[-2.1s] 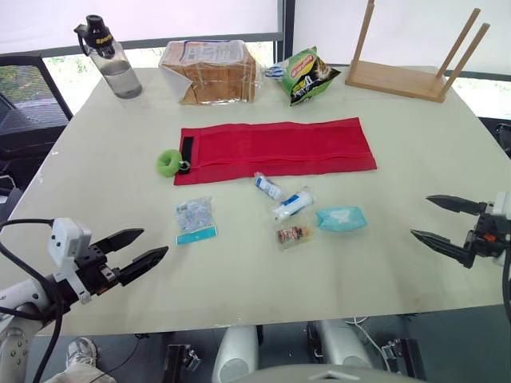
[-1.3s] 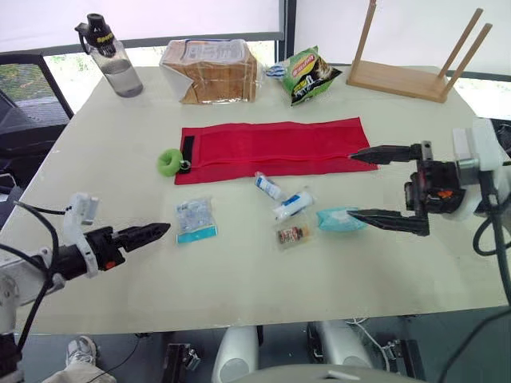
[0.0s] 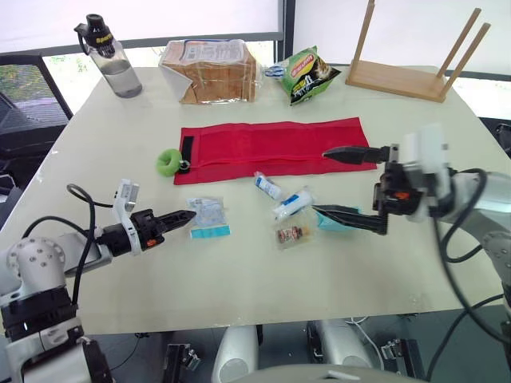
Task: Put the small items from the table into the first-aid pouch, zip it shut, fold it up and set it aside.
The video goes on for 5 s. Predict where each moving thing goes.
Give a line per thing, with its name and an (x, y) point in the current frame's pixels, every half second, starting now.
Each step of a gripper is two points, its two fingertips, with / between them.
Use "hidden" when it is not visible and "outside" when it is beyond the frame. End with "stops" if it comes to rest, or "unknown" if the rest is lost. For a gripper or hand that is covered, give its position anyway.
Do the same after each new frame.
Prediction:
clear packet with blue strip: (208, 218) (236, 188) (250, 184) (256, 184) (263, 188) (265, 189) (266, 190) (270, 192) (276, 183) (283, 182) (286, 180)
left gripper: (194, 213)/(196, 213) (222, 185)/(224, 184) (234, 181)/(236, 180) (236, 188)/(238, 187) (245, 192)/(247, 191) (247, 187)/(249, 186) (247, 191)/(250, 190) (242, 194)/(247, 193) (213, 179)/(223, 183) (189, 154)/(200, 165) (204, 157)/(215, 168)
right gripper: (322, 154)/(311, 207) (277, 190)/(260, 203) (244, 186)/(242, 188) (258, 184)/(255, 185) (264, 188)/(261, 189) (267, 189)/(265, 191) (268, 187)/(265, 188) (270, 191)/(267, 192) (277, 180)/(274, 182) (283, 180)/(280, 181) (286, 176)/(284, 178)

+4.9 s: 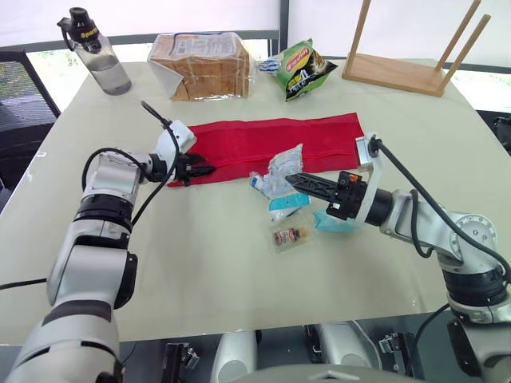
red first-aid pouch with green ring pull: (270, 148) (270, 148) (270, 148) (271, 150) (275, 160) (276, 165) (274, 165) (267, 165) stops
clear packet with blue strip: (287, 180) (286, 180) (286, 180) (285, 178) (252, 182) (244, 198) (244, 202) (247, 207) (246, 208) (244, 208) (242, 208)
large wrapped bandage roll: (293, 205) (293, 205) (293, 205) (293, 205) (293, 206) hidden hidden (309, 190) stops
small wrapped bandage roll: (266, 187) (266, 187) (266, 187) (266, 187) hidden hidden hidden (277, 191) stops
left gripper: (205, 158)/(216, 168) (201, 152)/(211, 164) (208, 153)/(217, 166) (219, 160)/(223, 164) (228, 173)/(229, 176) (233, 183)/(235, 186) (233, 188)/(235, 190) stops
right gripper: (287, 176)/(284, 178) (285, 177)/(283, 179) (286, 177)/(283, 179) (285, 176)/(283, 177) (251, 180)/(249, 182) (243, 196)/(240, 197) (246, 199)/(244, 200) (260, 201)/(258, 203) (253, 200)/(251, 202) stops

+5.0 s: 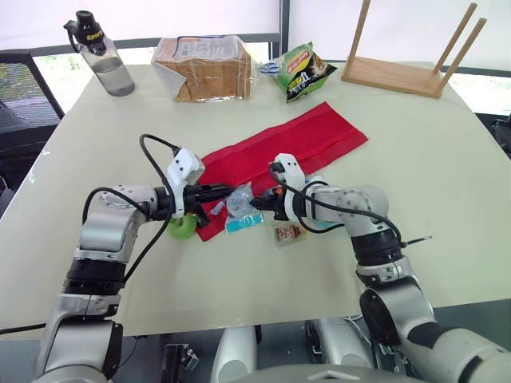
red first-aid pouch with green ring pull: (267, 165) (264, 164) (259, 156) (254, 156) stops
clear packet with blue strip: (242, 208) (240, 205) (243, 195) (234, 199) (228, 202) (226, 200) (224, 200) (220, 200) (220, 198) (218, 194) (215, 191)
left gripper: (233, 188)/(236, 190) (232, 187)/(234, 189) (232, 178)/(234, 180) (222, 184)/(224, 187) stops
right gripper: (252, 201)/(249, 203) (244, 189)/(241, 191) (248, 180)/(245, 181) (230, 181)/(228, 183) (230, 203)/(228, 205) (230, 196)/(232, 207) (229, 194)/(230, 203) (218, 198)/(221, 203) (218, 198)/(221, 203) (217, 196)/(219, 201) (215, 193)/(218, 199)

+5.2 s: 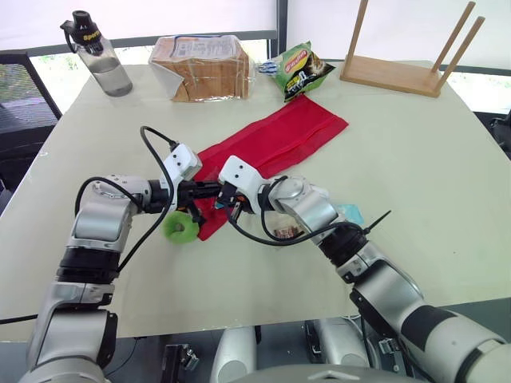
red first-aid pouch with green ring pull: (253, 160) (251, 162) (250, 163) (248, 164) (233, 160) (230, 159) (234, 159) (251, 166) (274, 173) (285, 172) (286, 166)
clear packet with blue strip: (214, 189) (212, 190) (210, 190) (208, 191) (177, 168) (171, 162) (173, 162) (187, 163) (207, 165) (218, 164) (220, 156)
large wrapped bandage roll: (311, 192) (311, 192) (311, 192) (311, 192) (311, 192) (311, 192) (313, 192) (320, 196) (334, 201) (344, 199) (344, 199)
small wrapped bandage roll: hidden hidden hidden (270, 185) (272, 184) (272, 184) (273, 184) (278, 193) (291, 204) (303, 200) (301, 199)
left gripper: (223, 188)/(224, 190) (222, 189)/(224, 192) (221, 191)/(223, 194) (220, 193)/(222, 195) (185, 173)/(191, 182) (217, 159)/(226, 171) (246, 145)/(256, 164) (258, 148)/(269, 170) (286, 166)/(296, 182) (276, 172)/(286, 190) (234, 171)/(242, 192)
right gripper: (215, 192)/(217, 199) (227, 185)/(225, 200) (239, 178)/(233, 201) (252, 171)/(241, 203) (335, 154)/(320, 191) (375, 143)/(357, 182) (389, 138)/(370, 178) (389, 149)/(369, 187) (394, 161)/(375, 199) (396, 166)/(378, 203) (393, 166)/(376, 204)

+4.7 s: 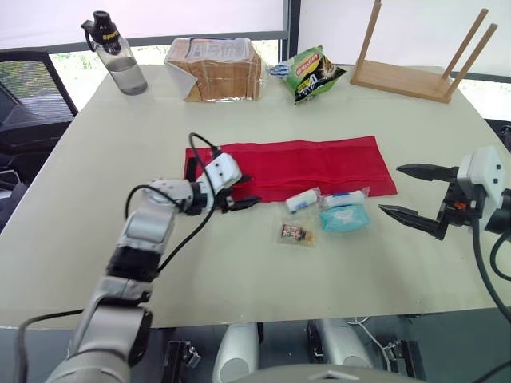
clear packet with blue strip: (218, 164) (222, 151) (222, 151) (219, 153) (216, 156) (214, 157) (215, 158) (216, 158) (220, 161) (225, 162) (227, 163)
large wrapped bandage roll: (344, 199) (344, 199) (344, 199) (344, 199) (344, 199) (344, 199) (344, 199) (349, 198) (336, 172) (316, 181) (310, 184)
left gripper: (252, 177)/(262, 199) (222, 168)/(229, 187) (257, 160)/(271, 176) (264, 164)/(274, 175) (271, 169)/(277, 175) (275, 171)/(279, 174) (276, 170)/(280, 173) (278, 170)/(282, 172) (282, 171)/(286, 173) (290, 165)/(294, 167) (292, 165)/(295, 168)
right gripper: (396, 168)/(378, 206) (390, 165)/(374, 203) (383, 164)/(366, 201) (366, 169)/(354, 205) (349, 174)/(342, 210) (342, 180)/(339, 212) (346, 184)/(343, 206) (352, 187)/(350, 206) (340, 170)/(338, 175) (317, 181)/(315, 183) (301, 181)/(298, 184)

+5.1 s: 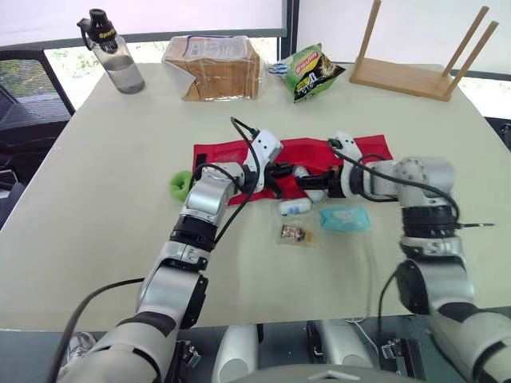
red first-aid pouch with green ring pull: (295, 168) (291, 168) (291, 169) (286, 170) (285, 168) (279, 168) stops
large wrapped bandage roll: (309, 184) (310, 188) (306, 186) (291, 177) (283, 169) (277, 165) (277, 170) stops
small wrapped bandage roll: (295, 207) (291, 207) (289, 207) (281, 210) (281, 210) (281, 210) (281, 210) (281, 210) (281, 208) (310, 184) (301, 176)
left gripper: (291, 166)/(295, 168) (291, 166)/(295, 168) (289, 167)/(293, 169) (287, 161)/(290, 163) (286, 164)/(289, 166) (283, 165)/(286, 167) stops
right gripper: (298, 180)/(295, 183) (319, 192)/(309, 207) (312, 191)/(309, 194) (293, 179)/(291, 181) (284, 169)/(281, 171) (288, 169)/(285, 174) (308, 176)/(302, 192) (287, 194)/(283, 211) (285, 199)/(280, 211) (311, 184)/(308, 188) (298, 174)/(296, 177)

